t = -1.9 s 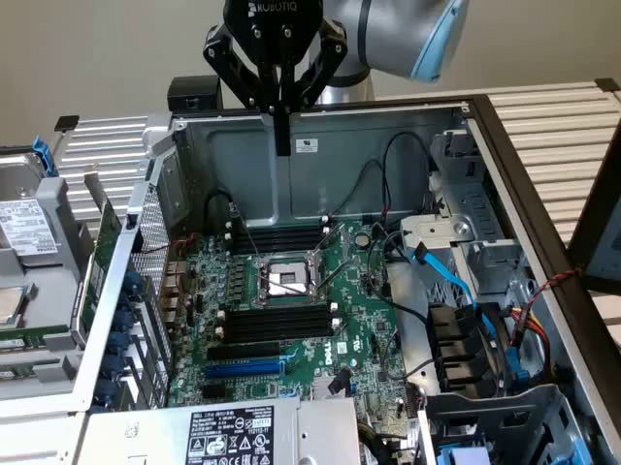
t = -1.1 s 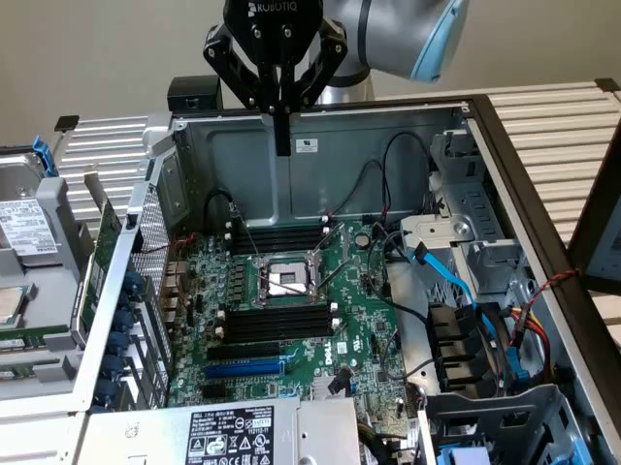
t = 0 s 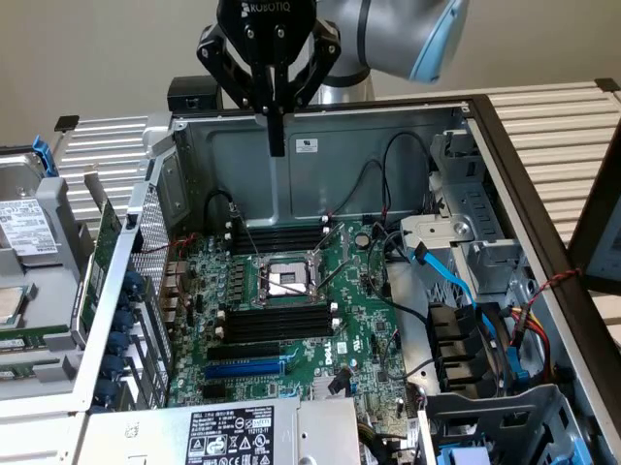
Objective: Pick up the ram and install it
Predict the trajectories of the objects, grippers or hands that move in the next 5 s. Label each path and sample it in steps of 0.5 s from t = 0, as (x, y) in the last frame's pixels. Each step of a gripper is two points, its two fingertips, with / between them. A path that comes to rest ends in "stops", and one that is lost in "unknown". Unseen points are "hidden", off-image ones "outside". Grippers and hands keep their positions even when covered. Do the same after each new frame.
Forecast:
black Robotiq gripper: (274, 156)/(281, 156) (259, 157)/(267, 157) (241, 159)/(248, 159) (219, 161)/(227, 161) (196, 163)/(204, 163) (174, 166)/(181, 166) (150, 169)/(158, 169) (127, 171)/(135, 171) (104, 174)/(112, 173) (80, 177)/(88, 176) (57, 179)/(65, 178)

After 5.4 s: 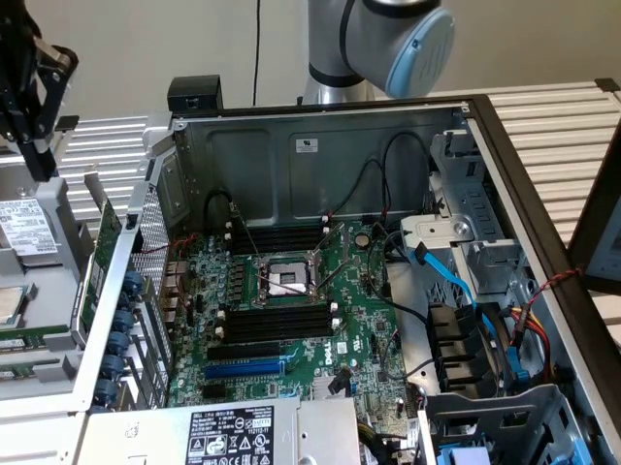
black Robotiq gripper: (39, 181)/(47, 180) (16, 184)/(23, 183) outside outside outside outside outside outside outside outside outside

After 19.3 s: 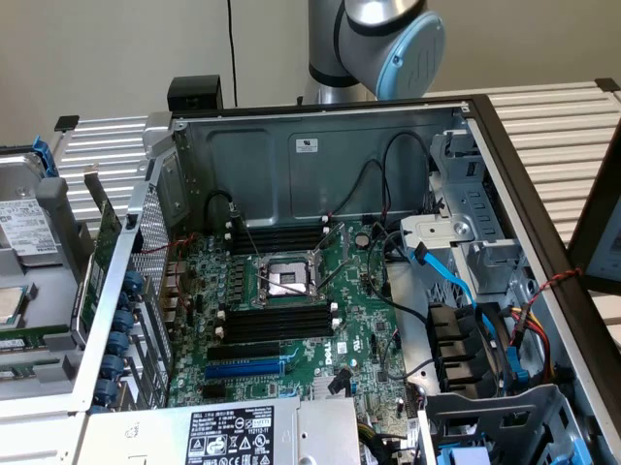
black Robotiq gripper: outside outside outside outside outside outside (6, 313)/(0, 341) (10, 322)/(0, 350) (12, 332)/(2, 359) (16, 339)/(6, 367) (19, 345)/(11, 372)

